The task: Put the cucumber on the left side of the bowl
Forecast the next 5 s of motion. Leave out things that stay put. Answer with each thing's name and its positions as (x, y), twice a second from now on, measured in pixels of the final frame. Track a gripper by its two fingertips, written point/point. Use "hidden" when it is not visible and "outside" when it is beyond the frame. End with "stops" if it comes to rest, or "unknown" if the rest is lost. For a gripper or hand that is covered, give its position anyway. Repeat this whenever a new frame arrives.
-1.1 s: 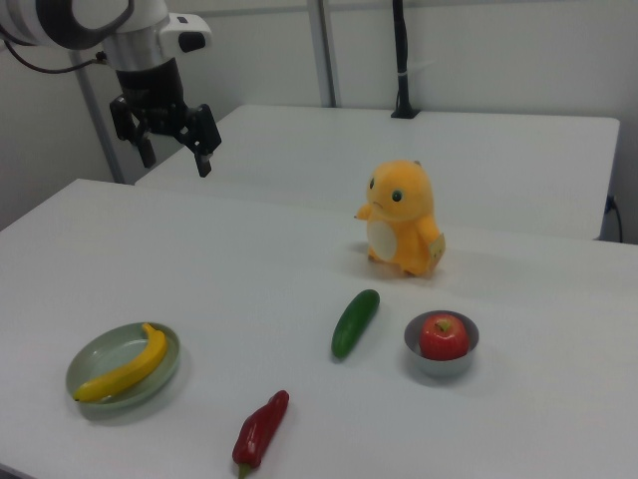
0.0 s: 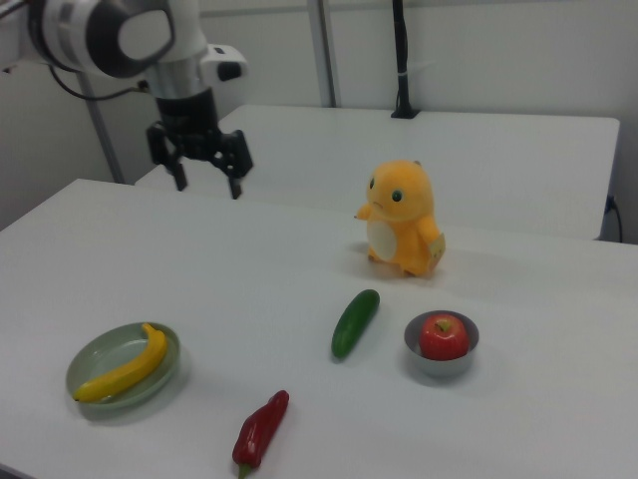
green cucumber: (355, 322) (355, 322) (355, 322) (355, 322) (355, 322) (354, 322) (357, 320) (370, 311) (381, 306) (389, 312) (390, 329)
gripper: (234, 196)/(185, 189) (315, 229)/(268, 223) (358, 278)/(313, 272) (371, 311)/(327, 305) (377, 327)/(334, 320) (369, 330)/(346, 326) (369, 330)/(347, 326) (374, 310)/(351, 307) (405, 315)/(379, 313) (411, 319)/(385, 318) (409, 319)/(383, 317)

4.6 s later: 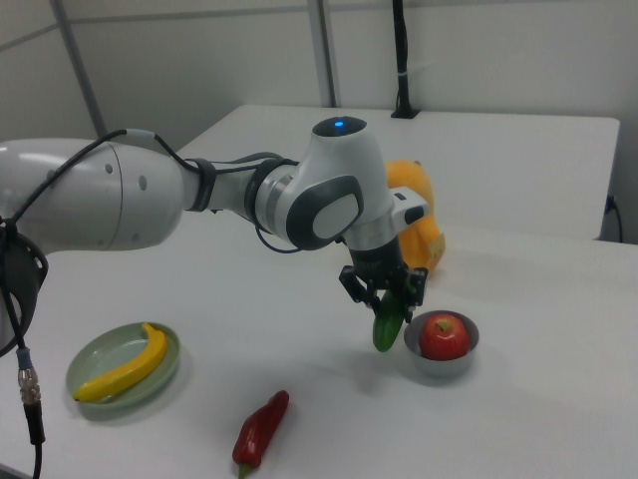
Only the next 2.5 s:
green cucumber: (392, 313) (389, 335) (388, 345) (388, 350) stops
gripper: (410, 319)/(384, 318) (410, 318)/(381, 317) (415, 318)/(376, 315) (419, 307)/(369, 303) (343, 240)/(294, 231) (206, 198)/(162, 186)

